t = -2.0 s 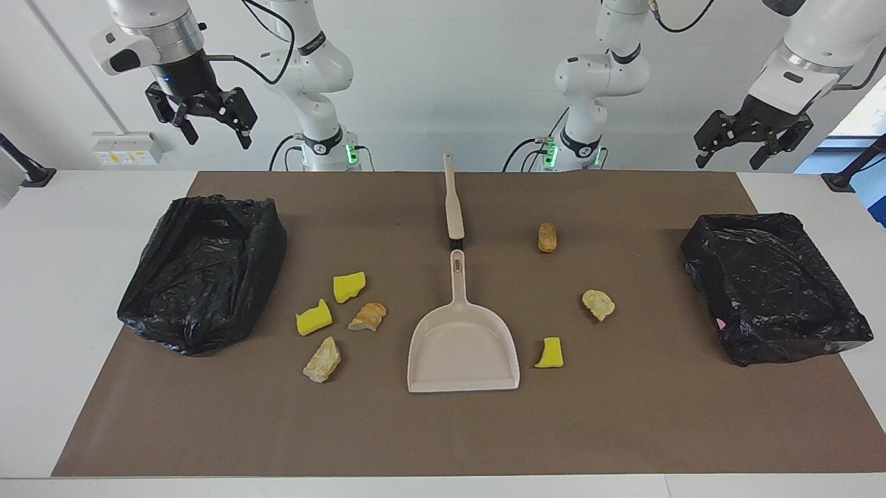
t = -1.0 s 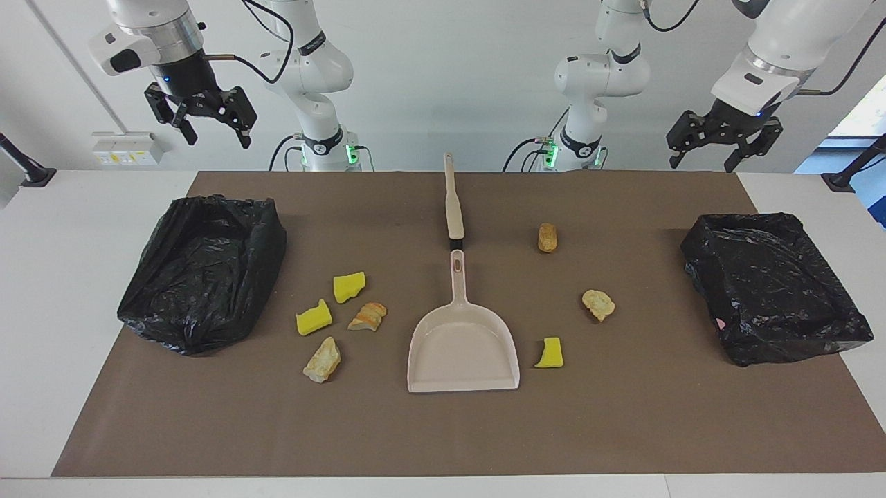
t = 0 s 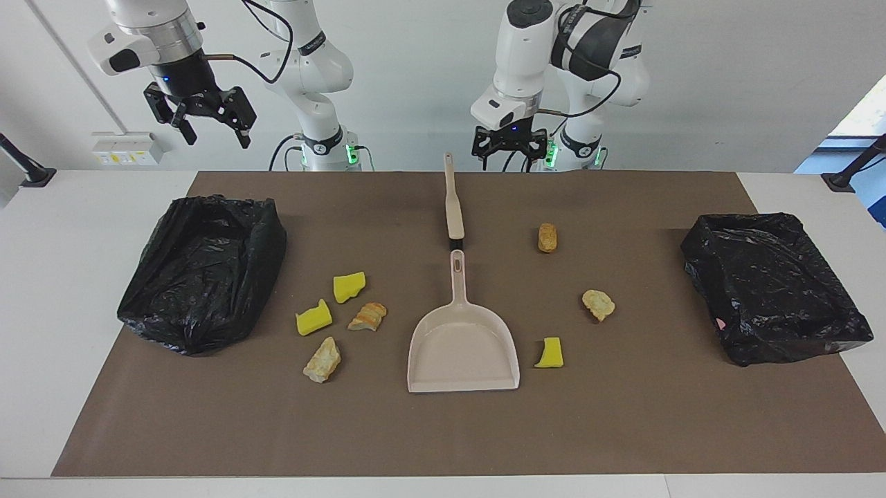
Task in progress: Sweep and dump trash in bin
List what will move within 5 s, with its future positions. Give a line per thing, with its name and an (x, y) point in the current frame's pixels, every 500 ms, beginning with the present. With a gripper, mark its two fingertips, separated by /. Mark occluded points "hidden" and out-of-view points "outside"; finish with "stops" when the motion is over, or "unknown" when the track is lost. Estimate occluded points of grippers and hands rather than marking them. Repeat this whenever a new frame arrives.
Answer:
beige hand brush: (453, 206) (453, 206) (453, 206) (453, 206) (460, 205) (488, 196) (520, 204) (552, 214) (572, 237) (585, 264) (586, 288)
brown bread roll: (547, 238) (547, 238) (547, 238) (547, 238) (547, 238) (547, 238) (547, 238) (557, 243) (579, 252) (589, 257) (588, 257)
robot's left gripper: (487, 169)/(527, 170) (442, 170)/(475, 171) (435, 172)/(467, 174) (435, 179)/(464, 180) (454, 182)/(463, 182) (483, 166)/(492, 166) (527, 172)/(536, 174) (564, 183)/(573, 186) (582, 209)/(591, 213) (596, 228)/(606, 233) (587, 247)/(598, 250)
robot's right gripper: (195, 142)/(245, 145) (206, 148)/(255, 151) (213, 153)/(260, 157) (213, 154)/(260, 158) (213, 154)/(260, 158) (252, 171)/(300, 175) (356, 257)/(400, 262) (431, 271)/(471, 274) (437, 280)/(475, 283) (448, 284)/(463, 285) (449, 278)/(463, 276)

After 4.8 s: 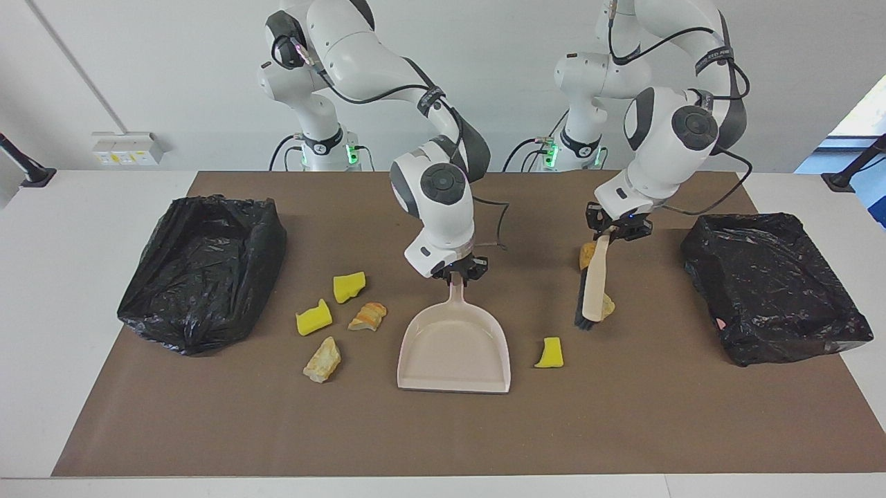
beige dustpan: (454, 342) (451, 309) (453, 283) (459, 272) (465, 266) (479, 265) (480, 261) (476, 260) stops
beige hand brush: (595, 277) (567, 312) (542, 334) (533, 326) (544, 289) (565, 243) (613, 248) (625, 272) (603, 288) (531, 271) (521, 250)
round pale bread piece: (598, 304) (598, 304) (598, 304) (598, 304) (601, 303) (606, 302) (605, 302) (601, 301) (583, 298) (512, 283) (484, 268)
yellow sponge piece: (550, 354) (550, 354) (550, 354) (556, 343) (574, 319) (581, 307) (570, 310) (570, 310) (566, 309) (507, 301) (471, 273)
robot's left gripper: (597, 238)/(608, 242) (557, 273)/(567, 273) (508, 300)/(518, 299) (501, 297)/(510, 294) (520, 252)/(529, 248) (537, 205)/(546, 202) (589, 215)/(598, 211) (605, 244)/(615, 242) (589, 256)/(600, 256) (525, 240)/(535, 242) (495, 215)/(505, 218)
robot's right gripper: (450, 283)/(464, 284) (417, 256)/(430, 248) (394, 258)/(402, 247) (403, 250)/(409, 239) (412, 243)/(418, 232) (428, 238)/(436, 228) (426, 243)/(431, 233) (422, 246)/(427, 235) stops

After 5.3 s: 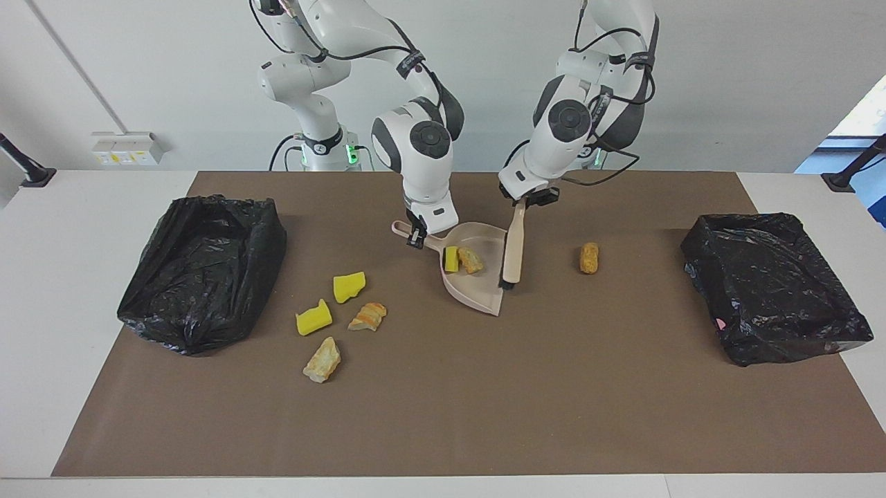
beige dustpan: (472, 261) (472, 261) (472, 261) (471, 261) (471, 261) (470, 261) (460, 263) (412, 269) (311, 263) (211, 237) (162, 217)
beige hand brush: (515, 239) (564, 233) (612, 227) (565, 242) (507, 231) (502, 226) (515, 215) (506, 196) (483, 185) (477, 190) (474, 191)
brown bread roll: (588, 257) (588, 257) (588, 257) (555, 267) (486, 266) (475, 289) (465, 294) (407, 302) (292, 300) (184, 271) (150, 250)
round pale bread piece: (469, 260) (469, 260) (468, 260) (467, 259) (464, 260) (465, 260) (456, 261) (405, 264) (308, 255) (211, 227) (180, 215)
yellow sponge piece: (451, 259) (451, 259) (450, 259) (450, 259) (449, 257) (461, 246) (453, 247) (408, 251) (319, 242) (228, 214) (194, 203)
robot's left gripper: (514, 206)/(523, 208) (563, 188)/(573, 185) (588, 198)/(596, 194) (546, 216)/(555, 215) (499, 201)/(508, 202) (495, 196)/(504, 197) (513, 183)/(523, 184) (497, 163)/(506, 163) (474, 159)/(482, 159) (467, 165)/(476, 164) (464, 168)/(474, 167)
robot's right gripper: (418, 247)/(423, 237) (418, 247)/(423, 237) (417, 248)/(421, 237) (416, 248)/(420, 237) (416, 248)/(420, 237) (416, 248)/(420, 237) (412, 249)/(417, 239) (358, 243)/(366, 233) (257, 222)/(270, 213) (152, 187)/(167, 179) (104, 169)/(119, 161)

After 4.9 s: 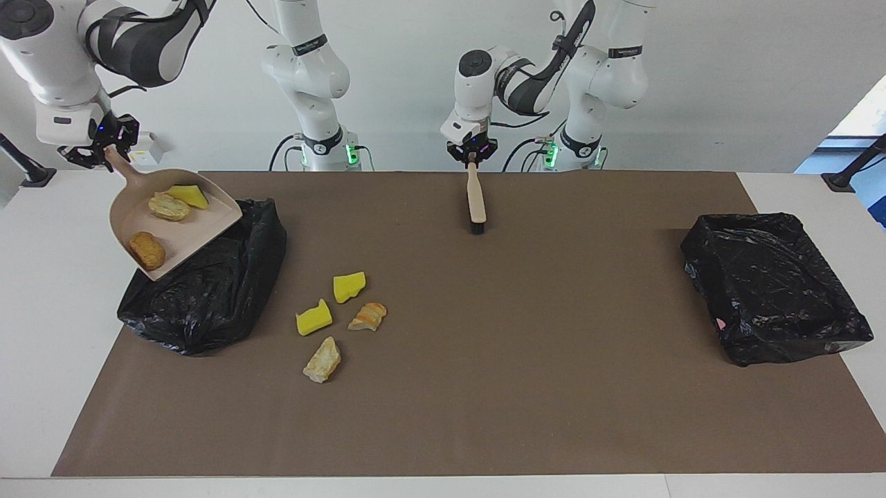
beige dustpan: (168, 216) (141, 221) (130, 218) (166, 209) (270, 230) (389, 267) (472, 313) (493, 325) stops
brown bread roll: (147, 250) (165, 248) (202, 260) (209, 263) hidden (209, 263) stops
round pale bread piece: (169, 206) (228, 252) (237, 260) (237, 260) hidden (237, 260) stops
yellow sponge piece: (188, 196) (219, 232) (229, 230) (230, 227) hidden (230, 227) stops
robot's left gripper: (465, 167)/(474, 167) (456, 170)/(485, 169) (479, 193)/(514, 193) (554, 194)/(597, 196) (620, 178)/(669, 179) (646, 174)/(697, 177) (653, 174)/(704, 178) (656, 174)/(707, 177) (656, 175)/(707, 179) (627, 199)/(678, 204) (535, 236)/(580, 241)
robot's right gripper: (110, 168)/(125, 160) (80, 169)/(96, 162) (65, 167)/(82, 159) (85, 149)/(102, 141) (243, 171)/(258, 164) (374, 209)/(389, 208) (470, 258)/(484, 257) (478, 271)/(495, 269) (449, 231)/(488, 227) (453, 164)/(489, 160) (454, 162)/(486, 161)

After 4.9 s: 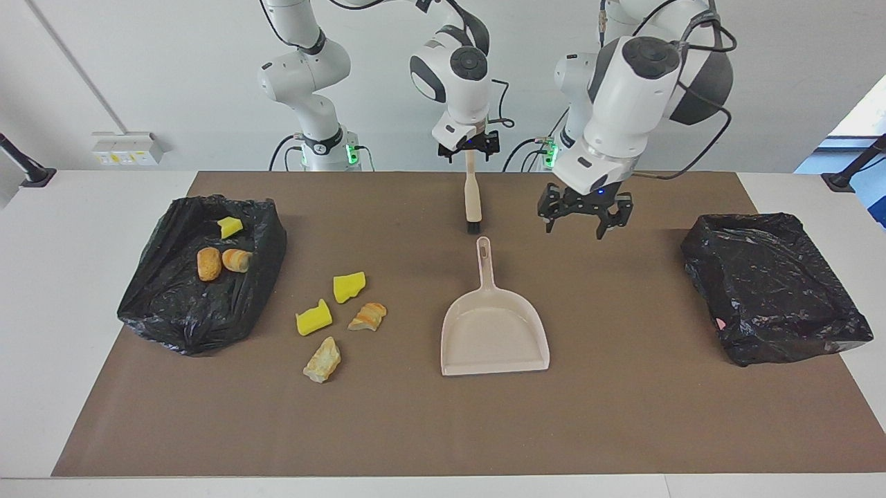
beige dustpan: (493, 325) (493, 325) (493, 325) (494, 325) (497, 325) (486, 306) (477, 292) (469, 281) stops
beige hand brush: (472, 191) (472, 191) (467, 191) (450, 188) (391, 207) (321, 255) (299, 288) (350, 283) (413, 260) (415, 243) (352, 267)
yellow sponge piece: (349, 286) (349, 286) (349, 286) (349, 286) (349, 286) (349, 286) (349, 286) (380, 268) (407, 252) (426, 254) (435, 257)
yellow sponge piece: (314, 318) (314, 318) (314, 318) (314, 318) (314, 318) (314, 318) (316, 315) (368, 300) (436, 278) (458, 272) (460, 274)
golden croissant piece: (367, 317) (367, 317) (367, 317) (367, 317) (367, 317) (367, 317) (367, 317) (396, 316) (431, 312) (442, 310) (442, 310)
robot's left gripper: (552, 230)/(598, 235) (484, 265)/(525, 268) (468, 277)/(506, 279) (480, 284)/(502, 284) (496, 283)/(510, 284) (514, 267)/(524, 274) (515, 263)/(521, 273) (504, 256)/(509, 266) stops
robot's right gripper: (452, 161)/(485, 159) (453, 165)/(483, 165) (462, 167)/(472, 167) (448, 160)/(458, 161) (389, 171)/(399, 172) (312, 222)/(323, 222) (274, 257)/(285, 256) (324, 253)/(334, 251) (407, 227)/(416, 225) (423, 208)/(432, 205) (335, 224)/(347, 221)

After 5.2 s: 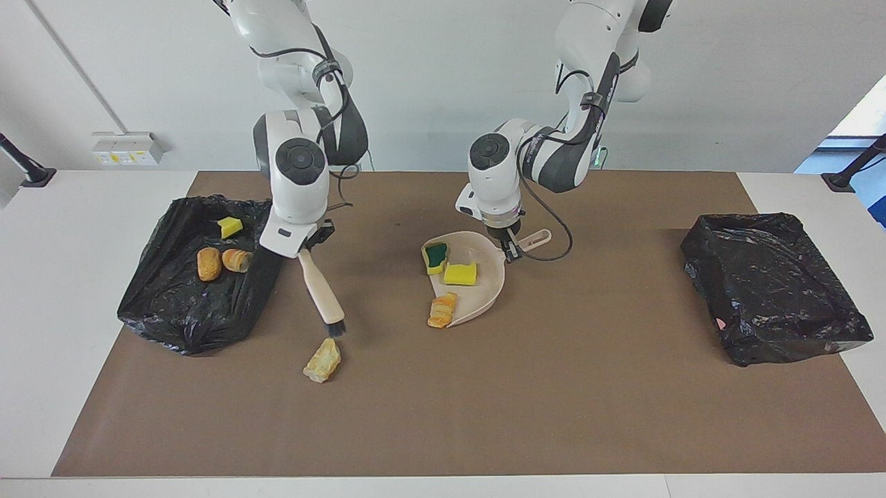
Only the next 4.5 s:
beige dustpan: (469, 274) (470, 274) (472, 275) (474, 276) (477, 278) (484, 276) (531, 270) (623, 265) (739, 252) (809, 246)
beige hand brush: (320, 285) (298, 328) (360, 307) (438, 274) (431, 256) (354, 249) (337, 253) (414, 232) (444, 222) (447, 222)
yellow sponge piece: (436, 257) (437, 261) (446, 261) (456, 260) (451, 259) (469, 259) (518, 253) (604, 248) (713, 236) (775, 232)
yellow sponge piece: (461, 274) (463, 275) (474, 274) (485, 271) (487, 271) (495, 272) (545, 267) (639, 260) (757, 246) (830, 241)
golden croissant piece: (442, 310) (444, 312) (463, 306) (485, 299) (490, 297) (496, 299) (544, 294) (642, 289) (765, 275) (836, 271)
oblong pale bread piece: (323, 360) (325, 360) (385, 332) (456, 300) (466, 297) (470, 296) (516, 289) (614, 286) (736, 271) (802, 267)
robot's left gripper: (506, 252)/(511, 262) (508, 252)/(513, 261) (509, 252)/(514, 262) (511, 253)/(517, 262) (511, 254)/(517, 264) (519, 258)/(523, 268) (573, 255)/(577, 266) (680, 243)/(688, 254) (787, 228)/(798, 239) (882, 219)/outside
robot's right gripper: (297, 252)/(308, 249) (266, 299)/(277, 295) (335, 279)/(344, 274) (426, 238)/(435, 234) (430, 222)/(440, 219) (334, 206)/(345, 202) (318, 219)/(329, 217) (418, 192)/(429, 191) (439, 188)/(448, 187) (442, 191)/(451, 190)

